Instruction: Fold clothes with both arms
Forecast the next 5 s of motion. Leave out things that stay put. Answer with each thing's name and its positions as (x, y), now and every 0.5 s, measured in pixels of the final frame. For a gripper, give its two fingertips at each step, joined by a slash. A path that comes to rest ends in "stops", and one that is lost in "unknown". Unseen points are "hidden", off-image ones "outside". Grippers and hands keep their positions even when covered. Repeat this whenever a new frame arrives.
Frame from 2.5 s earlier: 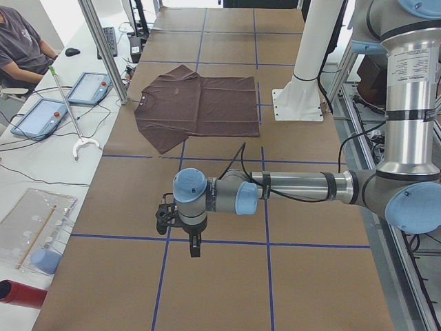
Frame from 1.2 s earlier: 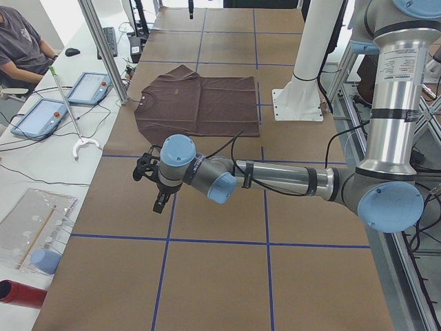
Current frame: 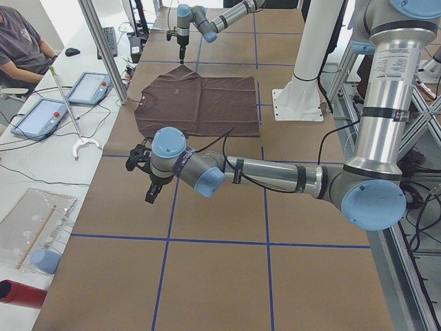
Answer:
robot's left gripper: (152, 198)/(163, 177) (152, 198)/(163, 177) (152, 198)/(164, 177) (152, 197)/(164, 176) (152, 197)/(163, 177) (152, 198)/(163, 177) (152, 198)/(163, 177) (150, 195)/(161, 175) (139, 165)/(147, 146) (155, 148)/(158, 132) (161, 153)/(162, 139)
robot's right gripper: (182, 64)/(184, 58) (182, 69)/(183, 62) (182, 70)/(183, 63) (182, 70)/(183, 65) (182, 69)/(182, 68) (177, 69)/(177, 69) (172, 78)/(172, 78) (177, 88)/(177, 87) (176, 81)/(178, 75) (186, 61)/(189, 54) (189, 58)/(191, 52)

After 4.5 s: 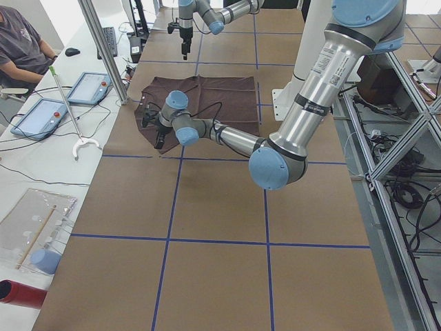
robot's left gripper: (156, 148)/(158, 133) (161, 153)/(162, 139) (163, 156)/(164, 142) (163, 154)/(164, 143) (163, 151)/(163, 144) (163, 143)/(163, 142) (163, 121)/(163, 121) (173, 106)/(173, 106) (178, 110)/(178, 100) (194, 114)/(196, 100) (209, 126)/(214, 112)
robot's right gripper: (186, 61)/(189, 54) (189, 58)/(191, 52) (188, 59)/(191, 52) (188, 59)/(191, 52) (189, 60)/(192, 54) (190, 61)/(192, 54) (190, 61)/(192, 54) (190, 60)/(192, 53) (190, 60)/(193, 54) (209, 66)/(211, 60) (235, 71)/(236, 66)

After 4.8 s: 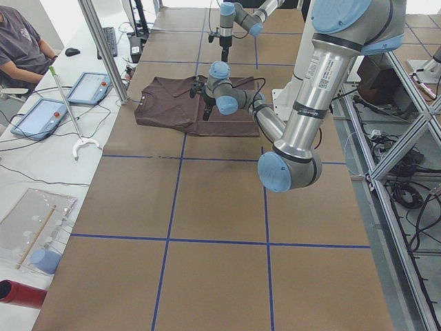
robot's left gripper: (205, 120)/(209, 106) (214, 132)/(217, 118) (218, 132)/(219, 117) (218, 132)/(219, 117) (218, 131)/(220, 116) (219, 131)/(220, 116) (219, 131)/(220, 116) (227, 129)/(225, 115) (251, 136)/(246, 123) (260, 139)/(254, 127) (260, 139)/(254, 128)
robot's right gripper: (224, 68)/(226, 63) (244, 76)/(245, 70) (249, 77)/(249, 70) (252, 79)/(252, 72) (254, 81)/(254, 74) (254, 80)/(254, 77) (253, 78)/(253, 78) stops

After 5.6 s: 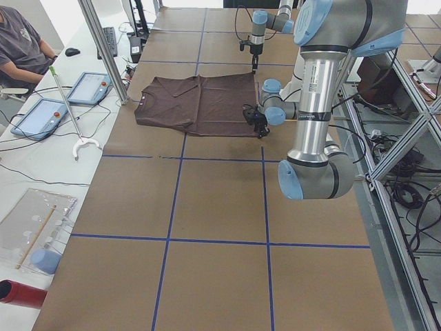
brown T-shirt: (198, 105) (199, 105) (204, 103) (218, 101) (216, 101) (208, 101) (200, 101) (193, 101) stops
robot's left gripper: (260, 139)/(255, 130) (257, 134)/(257, 134) (259, 127)/(259, 127) (277, 111)/(277, 110) (271, 107)/(271, 107) (233, 105)/(233, 104) (189, 114)/(189, 114) (174, 119)/(174, 118) (168, 121)/(168, 121) stops
robot's right gripper: (254, 75)/(254, 75) (254, 75)/(254, 74) (257, 68)/(257, 68) (268, 58)/(268, 58) (252, 56)/(252, 56) (221, 51)/(221, 51) (193, 59)/(193, 59) (182, 64)/(182, 64) (177, 66)/(177, 66) (175, 65)/(175, 65) (173, 65)/(173, 65)

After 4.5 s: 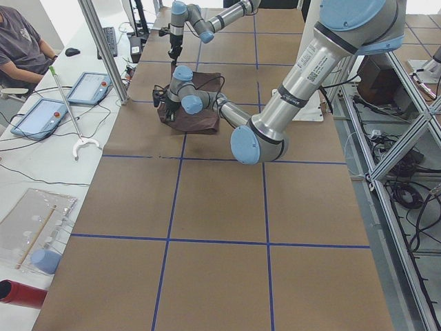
brown T-shirt: (191, 103) (191, 104) (191, 104) (191, 104) (191, 104) (191, 104) (191, 104) (209, 96) (228, 87) (231, 85) (231, 85)
robot's left gripper: (166, 122)/(166, 122) (165, 119)/(165, 119) (165, 121)/(164, 114) (166, 121)/(164, 108) (167, 120)/(165, 107) (167, 121)/(165, 108) (166, 121)/(164, 108) (167, 119)/(165, 106) (171, 114)/(169, 101) (203, 113)/(198, 100) (239, 114)/(230, 103)
robot's right gripper: (175, 65)/(175, 65) (173, 65)/(173, 65) (173, 66)/(176, 64) (191, 67)/(196, 63) (212, 76)/(215, 70) (217, 77)/(219, 73) (219, 76)/(219, 76) (245, 68)/(245, 68) (273, 66)/(273, 65) (257, 62)/(258, 58) (237, 54)/(240, 52)

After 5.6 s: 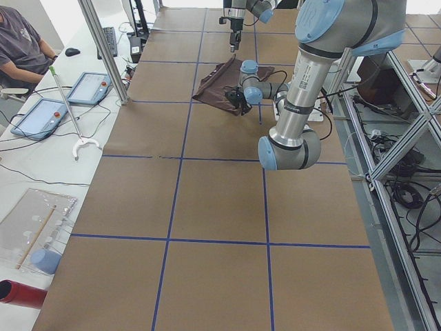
brown T-shirt: (231, 85) (229, 87) (223, 91) (213, 97) (203, 103) stops
robot's left gripper: (242, 115)/(237, 108) (236, 112)/(236, 112) (218, 115)/(218, 115) (187, 116)/(187, 116) (163, 116)/(163, 115) (156, 119)/(156, 114) (152, 117)/(153, 104) (171, 107)/(172, 94) (185, 103)/(186, 90) stops
robot's right gripper: (233, 53)/(237, 51) (232, 54)/(236, 52) (231, 55)/(235, 53) (230, 57)/(235, 54) (230, 57)/(234, 55) (228, 59)/(233, 56) (225, 63)/(228, 59) (226, 80)/(227, 71) (235, 91)/(235, 81) stops

